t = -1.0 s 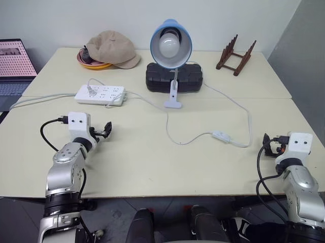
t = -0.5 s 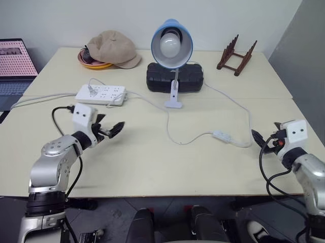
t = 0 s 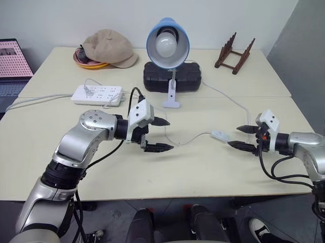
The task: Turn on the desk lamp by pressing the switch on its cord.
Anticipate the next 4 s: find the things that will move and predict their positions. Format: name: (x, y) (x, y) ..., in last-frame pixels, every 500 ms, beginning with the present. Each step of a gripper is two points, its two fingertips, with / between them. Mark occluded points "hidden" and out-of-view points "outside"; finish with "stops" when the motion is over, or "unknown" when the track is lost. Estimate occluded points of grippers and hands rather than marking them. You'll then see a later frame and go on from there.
white inline cord switch: (221, 136) (221, 136) (218, 136) (205, 108) (194, 110) (191, 112) (193, 112) (195, 111) (197, 109)
left gripper: (170, 124)/(174, 147) (173, 121)/(177, 145) (176, 123)/(179, 146) (190, 125)/(190, 126) (191, 109)/(192, 110) (196, 109)/(197, 110) (192, 110)/(193, 111) (189, 116)/(189, 117) (183, 126)/(184, 127)
right gripper: (227, 143)/(237, 128) (218, 144)/(226, 131) (220, 141)/(224, 134) (205, 115)/(211, 107) (194, 117)/(201, 108) (191, 119)/(198, 110) (193, 120)/(200, 111) (195, 119)/(201, 110) (198, 116)/(204, 108)

